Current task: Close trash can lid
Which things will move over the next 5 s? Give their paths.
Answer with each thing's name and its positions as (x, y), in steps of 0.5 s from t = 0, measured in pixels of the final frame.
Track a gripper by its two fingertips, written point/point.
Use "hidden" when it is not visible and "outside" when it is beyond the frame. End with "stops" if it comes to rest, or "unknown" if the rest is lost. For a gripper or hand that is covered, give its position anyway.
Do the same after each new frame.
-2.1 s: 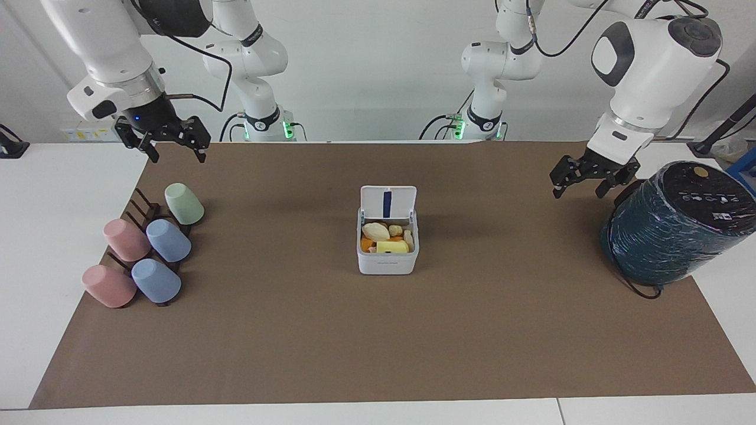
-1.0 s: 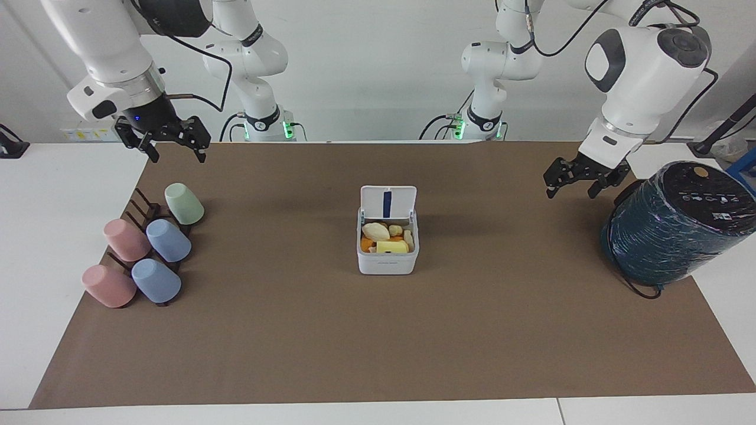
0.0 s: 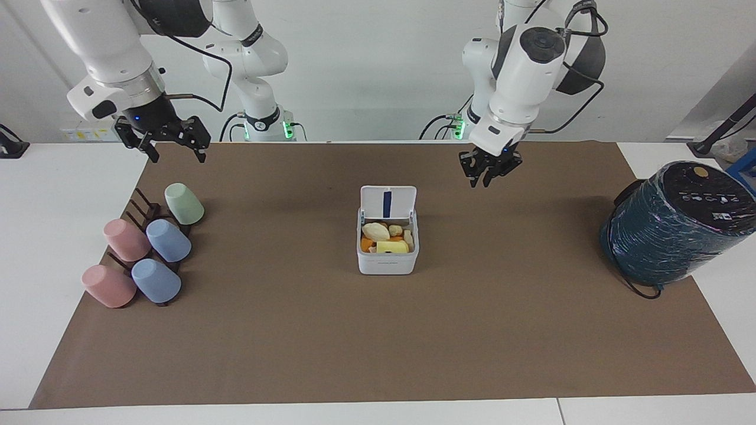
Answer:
white trash can lid: (387, 202) (387, 202) (387, 202) (387, 202) (387, 207) (387, 214) (387, 222) (387, 228) stops
robot's left gripper: (472, 185)/(486, 184) (420, 174)/(430, 174) (390, 172)/(400, 172) (384, 182)/(394, 183) (384, 201)/(394, 202) (390, 216)/(397, 216) (389, 226)/(392, 226) (387, 237)/(390, 237) (386, 240)/(389, 240) (385, 241)/(388, 241) (395, 241)/(398, 241)

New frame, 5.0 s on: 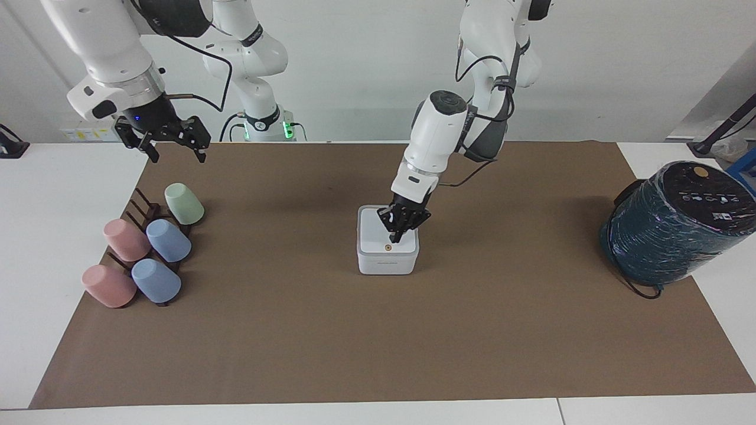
robot's left gripper: (392, 241)/(396, 241) (443, 237)/(448, 235) (496, 231)/(502, 229) (545, 215)/(552, 214) (581, 196)/(589, 195) (604, 183)/(612, 182) (605, 168)/(614, 167) (600, 149)/(621, 149) (582, 150)/(623, 150) (573, 164)/(613, 165) (554, 170)/(594, 169)

